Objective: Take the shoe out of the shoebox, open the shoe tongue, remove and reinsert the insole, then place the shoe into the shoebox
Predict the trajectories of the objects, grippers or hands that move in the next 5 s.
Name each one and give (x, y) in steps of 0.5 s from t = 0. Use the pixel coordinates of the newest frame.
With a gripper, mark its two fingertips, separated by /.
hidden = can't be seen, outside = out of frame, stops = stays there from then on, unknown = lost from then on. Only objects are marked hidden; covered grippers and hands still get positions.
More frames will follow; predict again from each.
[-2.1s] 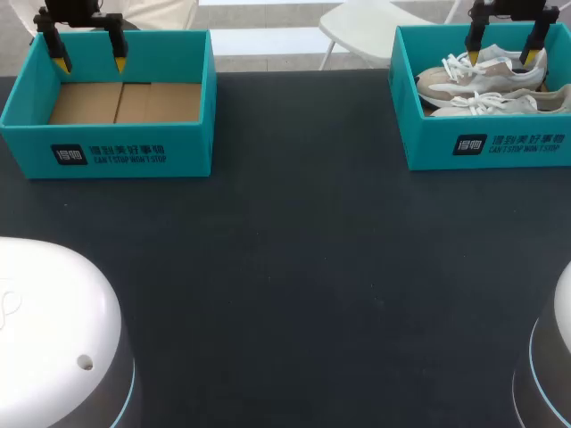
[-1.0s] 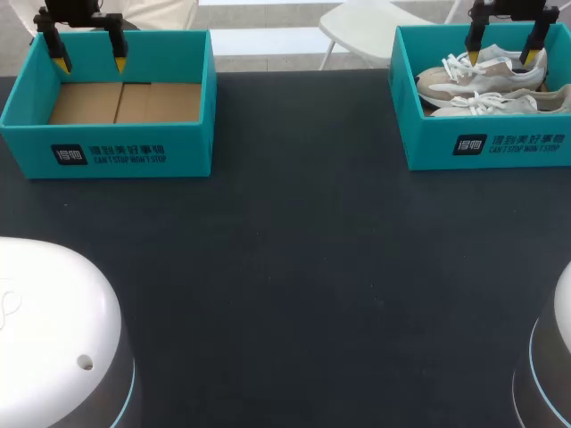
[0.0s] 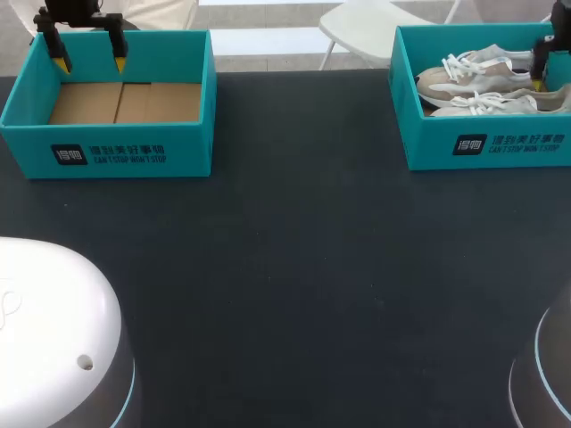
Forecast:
light grey sneaker: (504, 111) (504, 111) (505, 112) (510, 104) (518, 73) (522, 46) (513, 61) (486, 104) (449, 148) (434, 151) (384, 198)
robot's right gripper: (538, 93)/outside (542, 105)/outside (554, 117)/(569, 115) outside outside outside outside outside (544, 131)/(551, 130) (534, 139)/(540, 139) (462, 190)/(468, 190)

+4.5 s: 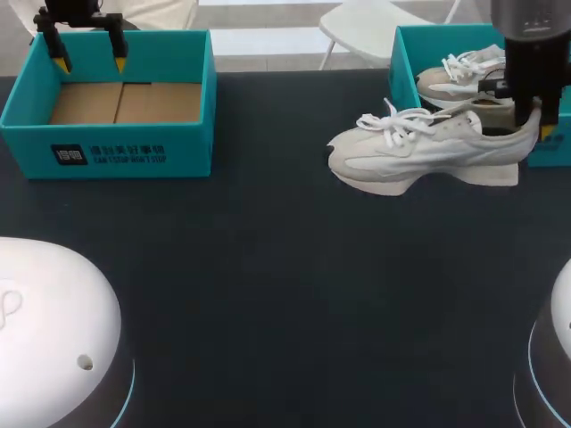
light grey sneaker: (434, 151) (384, 198) (333, 246) (289, 275) (265, 276) (257, 275) (251, 274) stops
black insole with white logo: hidden hidden hidden (294, 274) (270, 274) (262, 272) (255, 271) stops
robot's right gripper: (534, 139)/(540, 139) (462, 190)/(468, 190) (407, 219)/(413, 219) (387, 277)/(392, 277) (350, 263)/(355, 263) (336, 256)/(341, 256) (315, 263)/(341, 258) (310, 237)/(359, 228) (330, 211)/(385, 206) (333, 217)/(385, 195) (331, 230)/(366, 191)

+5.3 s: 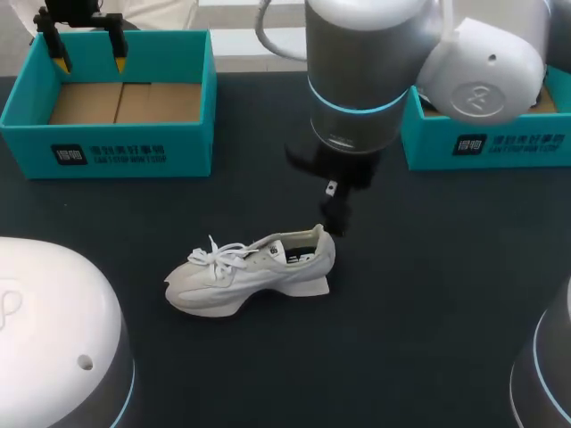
robot's right gripper: (338, 235)/(359, 189) (347, 234)/(350, 190) (370, 235)/(363, 196) (376, 241)/(368, 198) (380, 252)/(374, 207) (373, 275)/(372, 236) (343, 287)/(346, 249) (321, 293)/(324, 255) (309, 291)/(311, 253) (298, 293)/(300, 257) (303, 287)/(307, 254)

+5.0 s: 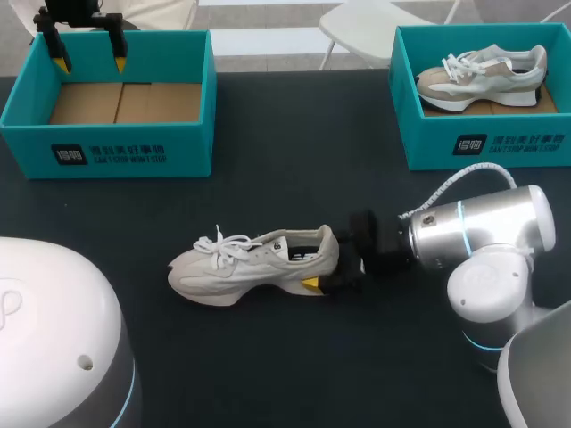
robot's left gripper: (73, 74)/(119, 73) (73, 74)/(119, 73) (74, 74)/(120, 73) (121, 87)/(169, 83) (170, 129)/(219, 126) (194, 165)/(245, 166) (200, 179)/(252, 181) (232, 212)/(283, 211) (250, 237)/(299, 235) (258, 248)/(306, 249) (246, 254)/(294, 258)

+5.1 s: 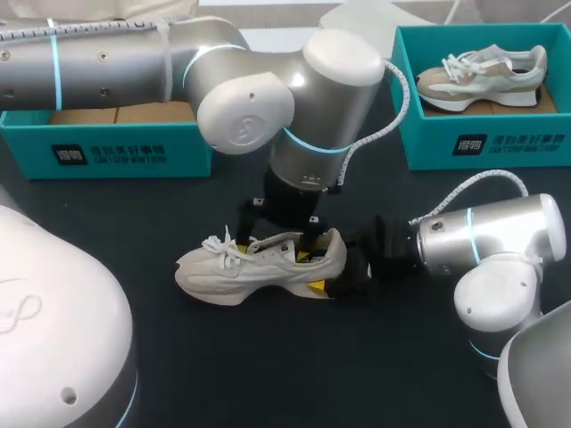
robot's left gripper: (245, 255)/(292, 260) (234, 255)/(271, 257) (238, 248)/(242, 248) (219, 253)/(222, 253) (183, 274)/(198, 272) (160, 279)/(209, 272) (173, 247)/(224, 252) (216, 216)/(260, 240) (247, 215)/(256, 230) (252, 225)/(252, 225) (248, 225)/(248, 225)

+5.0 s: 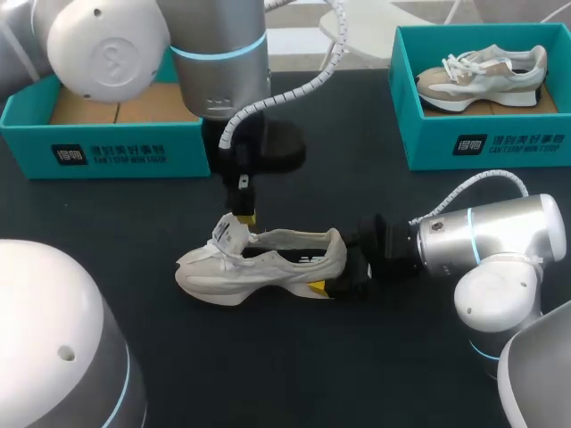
black insole with white logo: (265, 267) (265, 267) (265, 267) (265, 267) (265, 267) (265, 267) (265, 267) (265, 267) (265, 266) (265, 265) (262, 253)
robot's left gripper: (248, 225)/(248, 225) (248, 225)/(248, 225) (252, 227)/(252, 228) (253, 232)/(253, 233) (264, 237)/(264, 237) (288, 245)/(288, 246) (292, 269)/(292, 269) (286, 273)/(285, 279) (281, 271)/(279, 282) (279, 272)/(279, 273) (263, 261)/(263, 262)

